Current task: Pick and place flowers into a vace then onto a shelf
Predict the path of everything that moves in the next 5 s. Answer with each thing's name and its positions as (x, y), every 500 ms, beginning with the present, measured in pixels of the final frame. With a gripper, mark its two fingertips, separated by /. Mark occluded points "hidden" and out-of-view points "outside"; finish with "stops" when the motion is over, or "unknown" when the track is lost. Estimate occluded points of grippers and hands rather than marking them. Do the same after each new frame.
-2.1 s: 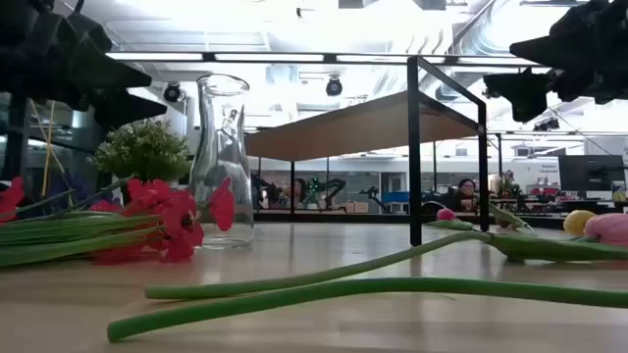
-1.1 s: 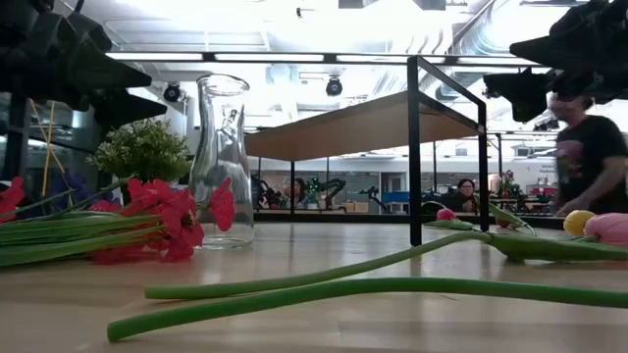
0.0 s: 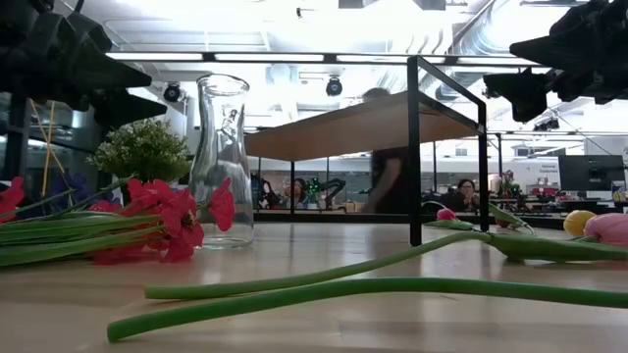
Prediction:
left gripper: (152, 80)/(167, 109) (154, 60)/(168, 93) outside outside outside outside outside outside outside outside outside
right gripper: (509, 49)/(483, 78) (516, 22)/(486, 56) outside outside outside outside outside outside outside outside outside

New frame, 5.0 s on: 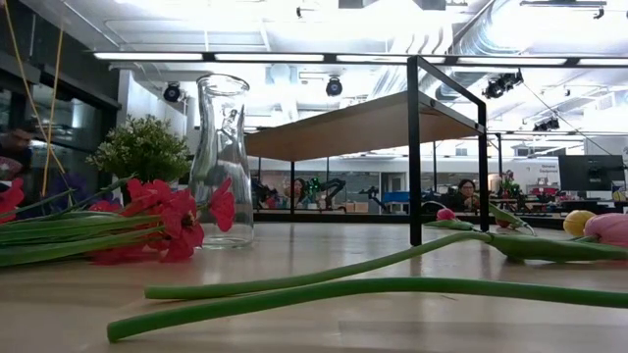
left gripper: outside outside outside (153, 21)/(90, 32) (103, 54)/(23, 55) (98, 120)/(11, 116) (102, 156)/(17, 155) (105, 190)/(22, 192) (101, 215)/(21, 217) (103, 224)/(25, 227) (104, 224)/(26, 227)

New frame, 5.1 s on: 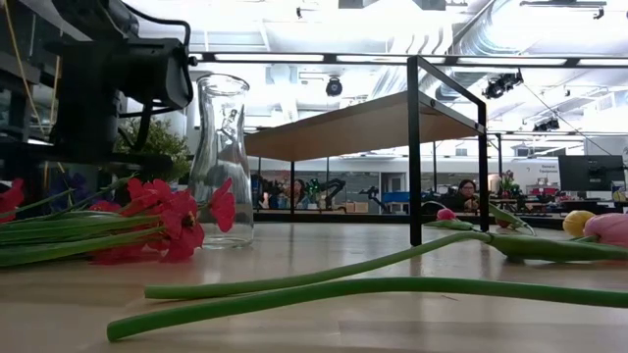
purple flower bunch: (59, 203) (62, 203) (67, 203) (71, 203) (74, 202) (84, 197) (117, 159) (161, 96) (191, 31) hidden hidden
left gripper: (104, 225)/(27, 227) (89, 225)/(45, 227) (77, 225)/(60, 226) (73, 225)/(66, 226) (75, 223)/(69, 224) (85, 213)/(80, 214) (113, 164)/(107, 165) (157, 92)/(151, 93) (188, 30)/(182, 31) outside outside

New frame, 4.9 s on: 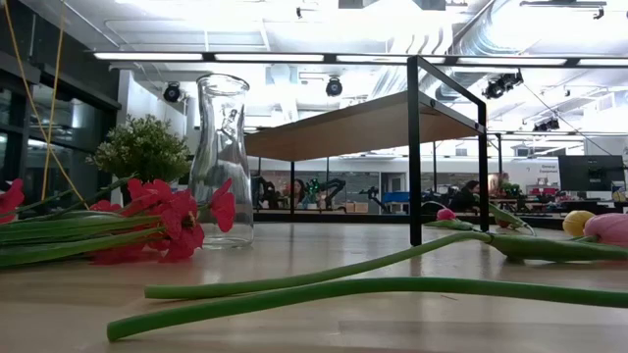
purple flower bunch: hidden hidden hidden hidden (234, 2) (238, 2) (247, 5) (252, 8) (253, 12) (253, 16) (253, 27)
left gripper: outside outside outside outside outside outside outside (269, 5)/(263, 10) (271, 9)/(265, 15) (272, 14)/(266, 19) (274, 25)/(268, 30)

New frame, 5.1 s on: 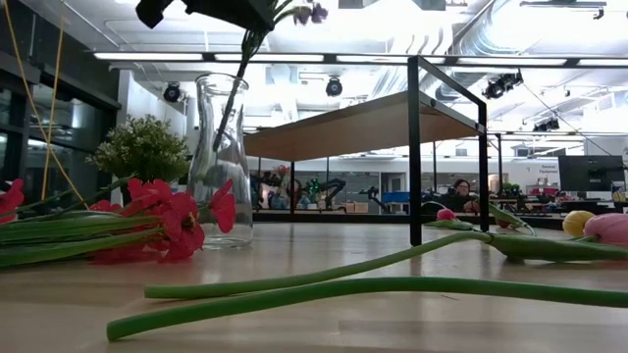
purple flower bunch: (253, 28) (253, 31) (253, 34) (252, 38) (251, 38) (251, 39) (250, 46) (248, 56) (249, 60) (243, 58) (236, 55)
left gripper: (274, 26)/(268, 31) (274, 28)/(268, 33) (273, 30)/(267, 35) (271, 32)/(265, 37) (271, 32)/(265, 37) (271, 33)/(265, 37) (274, 33)/(259, 42) (279, 33)/(250, 47) (280, 35)/(247, 51) (272, 28)/(240, 47) (264, 18)/(233, 40)

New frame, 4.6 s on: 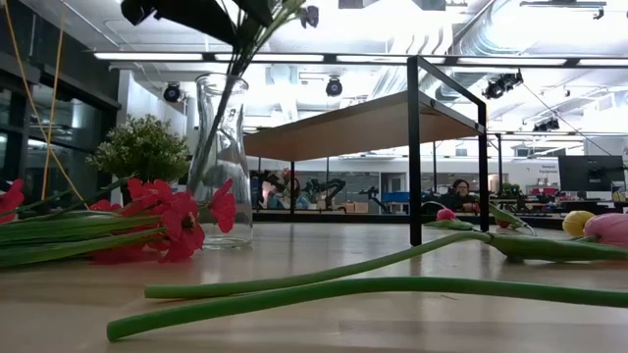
purple flower bunch: (241, 57) (234, 55) (231, 58) (234, 64) (232, 69) (236, 69) (240, 68) stops
left gripper: (270, 24)/(238, 45) (262, 16)/(231, 38) (246, 33)/(222, 52) (234, 42)/(210, 64) (220, 50)/(197, 72) (207, 51)/(183, 77) (192, 52)/(170, 81) outside outside outside outside

